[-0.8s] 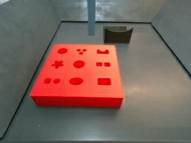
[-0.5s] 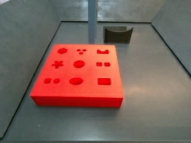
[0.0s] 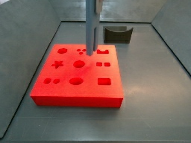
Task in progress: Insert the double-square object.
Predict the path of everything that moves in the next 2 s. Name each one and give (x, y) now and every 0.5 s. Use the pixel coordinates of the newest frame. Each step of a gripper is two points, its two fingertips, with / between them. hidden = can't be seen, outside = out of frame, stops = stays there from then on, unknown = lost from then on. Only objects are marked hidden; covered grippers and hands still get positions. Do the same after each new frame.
blue-grey double-square peg: (93, 24) (99, 26) (102, 30) (101, 35) (102, 38)
robot gripper: (99, 12)/(87, 10) (105, 16)/(94, 14) (108, 21)/(99, 18) (105, 27)/(101, 24) (105, 32)/(103, 28)

